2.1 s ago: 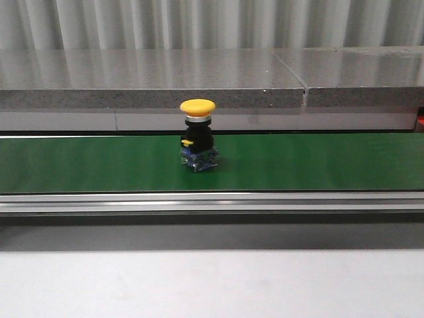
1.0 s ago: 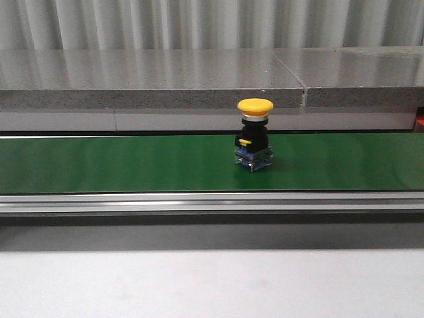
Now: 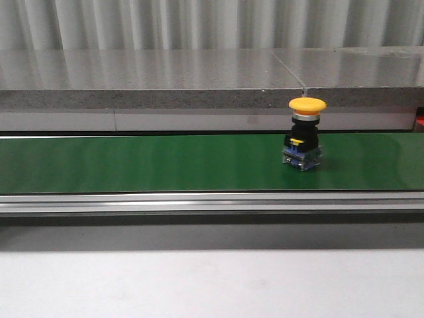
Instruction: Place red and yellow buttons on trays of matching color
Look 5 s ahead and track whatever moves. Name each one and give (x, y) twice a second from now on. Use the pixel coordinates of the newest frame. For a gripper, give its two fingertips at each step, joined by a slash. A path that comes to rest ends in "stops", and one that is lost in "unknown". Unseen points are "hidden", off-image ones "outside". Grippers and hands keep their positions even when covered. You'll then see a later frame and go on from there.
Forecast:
yellow push button: (304, 134) (331, 134) (355, 134) (376, 134) (395, 133) (423, 85) hidden hidden hidden hidden hidden
black robot gripper: outside outside outside (379, 115)/(415, 113) (377, 125)/(412, 121) outside outside outside outside outside outside

